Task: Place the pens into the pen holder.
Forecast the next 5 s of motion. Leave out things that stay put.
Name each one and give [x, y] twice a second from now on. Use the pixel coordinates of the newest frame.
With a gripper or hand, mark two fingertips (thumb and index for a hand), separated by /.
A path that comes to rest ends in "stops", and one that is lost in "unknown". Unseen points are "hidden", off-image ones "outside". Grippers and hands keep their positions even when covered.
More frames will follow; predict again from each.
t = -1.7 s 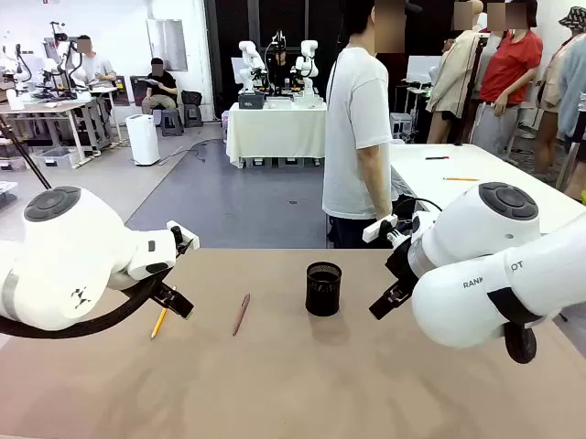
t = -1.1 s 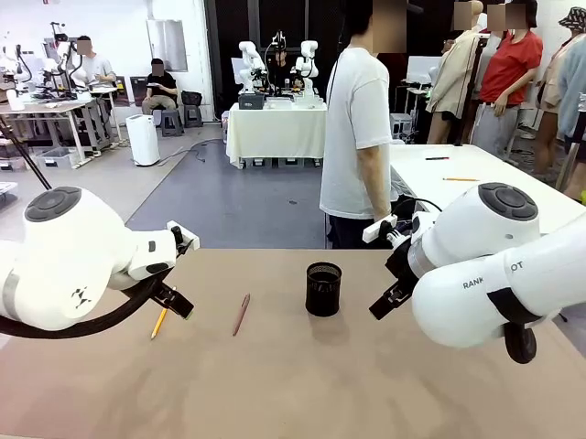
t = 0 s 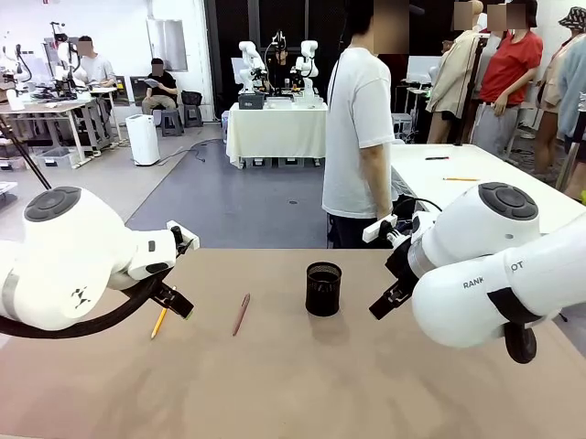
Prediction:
robot's left gripper: [187, 315]/[157, 296] [194, 311]/[167, 288] [216, 288]/[195, 257] [214, 289]/[194, 259] [215, 291]/[195, 260] [212, 290]/[198, 265] [165, 243]/[152, 216] [133, 222]/[122, 197] [106, 194]/[97, 172] [98, 186]/[91, 166] [97, 185]/[90, 166]
robot's right gripper: [403, 293]/[373, 316] [386, 299]/[356, 320] [380, 273]/[352, 291] [388, 257]/[362, 275] [389, 260]/[363, 279] [395, 239]/[375, 255] [430, 205]/[419, 218] [467, 184]/[464, 199] [500, 165]/[499, 182] [513, 149]/[510, 163] [514, 148]/[511, 163]

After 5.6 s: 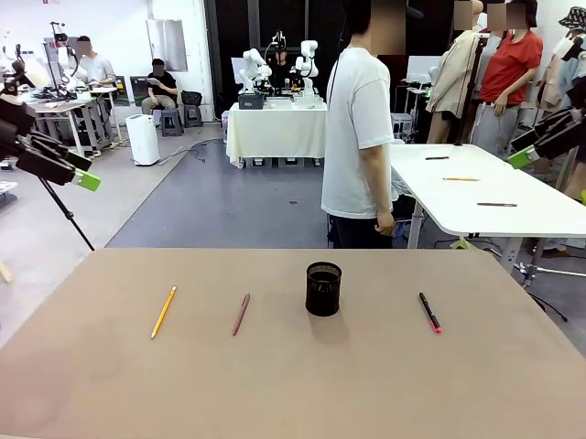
black marker with pink cap: [437, 158] [437, 158] [437, 158] [439, 148] [431, 140] [417, 140] hidden hidden hidden hidden hidden
hand on the left: [394, 229]/[388, 234] [394, 229]/[388, 235] [387, 231]/[381, 236] [394, 218]/[389, 225] [409, 181]/[407, 187] [424, 140]/[427, 143] [429, 145]/[432, 151] [433, 155]/[436, 162] [442, 157]/[446, 165] [453, 169]/[459, 177] [465, 184]/[472, 191]
hand on the right: outside outside [426, 149]/[433, 152] [433, 145]/[439, 145] [430, 140]/[435, 140] [419, 139]/[424, 141] [421, 146]/[426, 149] [422, 156]/[426, 161] outside outside outside
robot's right gripper: [515, 149]/[511, 163] [515, 149]/[511, 163] [515, 149]/[511, 163] [502, 168]/[488, 180] [486, 217]/[459, 228] [484, 235]/[455, 245] [482, 239]/[452, 248] [464, 264]/[431, 269] [455, 281]/[419, 284] [442, 295]/[405, 297] [442, 300]/[405, 300]

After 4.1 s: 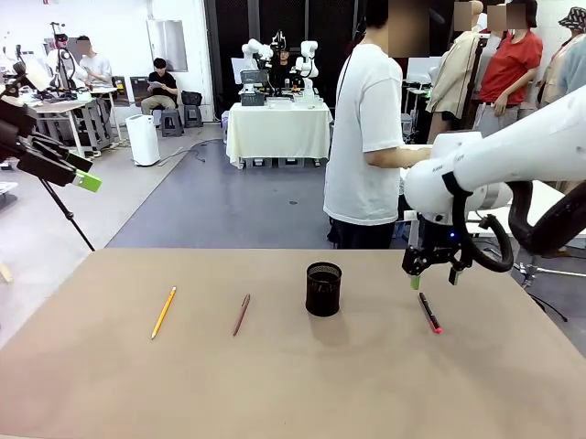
black marker with pink cap: [430, 313] [430, 313] [430, 313] [430, 313] [430, 313] [431, 313] [430, 308] [425, 282] [426, 269] [427, 256] [426, 254]
yellow pencil: hidden hidden hidden hidden hidden [412, 146] [402, 145] [380, 159] [349, 190] [318, 221] [316, 255]
black marker with pink cap: hidden hidden hidden hidden hidden [406, 153] [393, 153] [380, 165] [382, 177] [385, 189] [382, 193]
maroon pen: hidden hidden hidden hidden hidden [413, 145] [401, 147] [386, 158] [388, 172] [390, 187] [388, 192]
hand on the left: [444, 157]/[449, 166] [456, 172]/[462, 180] [467, 187]/[475, 194] [458, 181]/[464, 187] [436, 160]/[439, 166] [416, 142]/[418, 149] [408, 140]/[410, 145] [384, 152]/[388, 157] [349, 178]/[352, 186] [315, 204]/[317, 214] [317, 244]/[315, 252]
hand on the right: outside outside [407, 157]/[409, 163] [408, 155]/[410, 161] [410, 152]/[412, 159] [410, 148]/[412, 156] [401, 146]/[404, 154] [388, 155]/[388, 164] [386, 169]/[384, 177] [384, 184]/[380, 190] [381, 189]/[374, 196]
robot's right gripper: [452, 285]/[416, 288] [442, 298]/[405, 299] [443, 300]/[406, 300] [452, 300]/[415, 299] [445, 302]/[417, 301] [435, 303]/[426, 302] [427, 303]/[422, 302] [419, 265]/[415, 264] [414, 239]/[412, 238] stops

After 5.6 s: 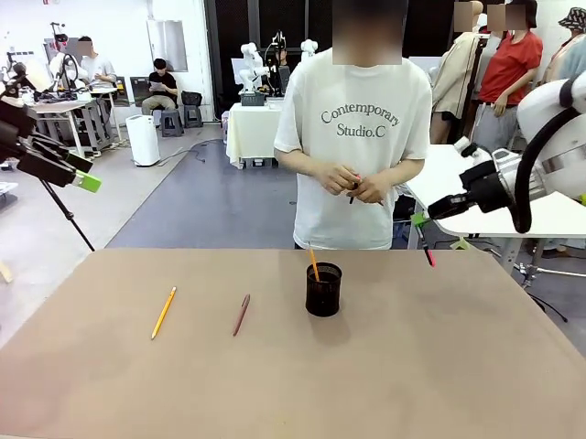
black marker with pink cap: [423, 240] [454, 219] [478, 207] [485, 204] [485, 204] [485, 204] [485, 204] [479, 207] [445, 220] [405, 244] [378, 260]
black marker with pink cap: [355, 188] [335, 190] [321, 241] [319, 276] [320, 280] stops
maroon pen: [368, 192] [373, 197] [376, 198] [371, 196] [362, 193] [342, 228] [320, 272] [318, 280] stops
hand on the left: [356, 175]/[356, 182] [330, 173]/[329, 180] [316, 221]/[315, 230] [327, 232]/[327, 241] [351, 196]/[351, 202] [336, 211]/[329, 217] [312, 239]/[297, 245] [301, 194]/[295, 201] [307, 237]/[300, 243] outside outside
hand on the right: [358, 184]/[351, 194] [366, 188]/[359, 204] [371, 192]/[369, 208] [368, 193]/[369, 208] [362, 193]/[361, 207] [379, 212]/[381, 223] [401, 237]/[408, 244] [408, 240]/[415, 248] [406, 244]/[411, 251] outside outside
robot's right gripper: [415, 221]/[414, 220] [441, 195]/[440, 195] [483, 184]/[483, 184] [483, 184]/[483, 184] [483, 184]/[483, 184] [483, 184]/[483, 184] [483, 184]/[483, 184] [482, 184]/[482, 185] [447, 200]/[447, 201] [403, 227]/[403, 229] [372, 240]/[372, 242]

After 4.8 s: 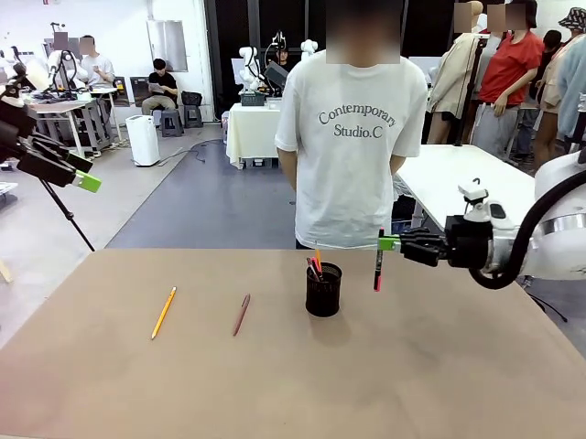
black marker with pink cap: [379, 260] [376, 259] [375, 259] [368, 249] [351, 241] [331, 246] [333, 250] [328, 277] [325, 290] stops
robot's right gripper: [379, 241]/[379, 243] [373, 242]/[373, 244] [374, 241]/[374, 243] [370, 236]/[371, 238] [348, 221]/[348, 223] [329, 228]/[329, 230] [331, 232]/[330, 235] [334, 231]/[330, 240] [339, 227]/[334, 246] [350, 225]/[349, 244] [372, 217]/[378, 234]

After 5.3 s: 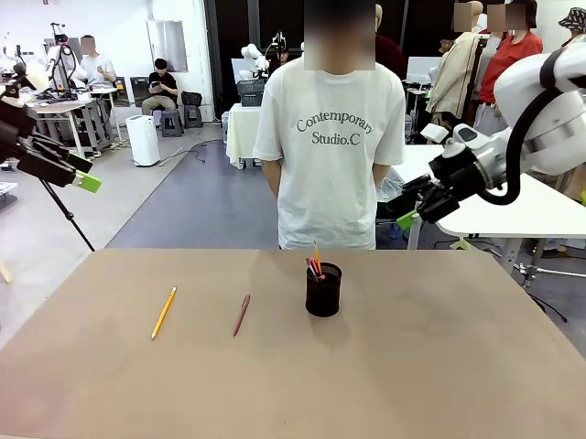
robot's left gripper: [96, 186]/[89, 166] [96, 186]/[89, 166] [96, 186]/[89, 166] [96, 186]/[89, 166] [96, 186]/[89, 166] [96, 186]/[89, 166] [107, 198]/[95, 181] [141, 233]/[113, 219] [165, 240]/[134, 228] [161, 241]/[129, 229] [195, 256]/[159, 247]
robot's right gripper: [389, 207]/[399, 223] [419, 188]/[425, 205] [424, 188]/[429, 205] stops

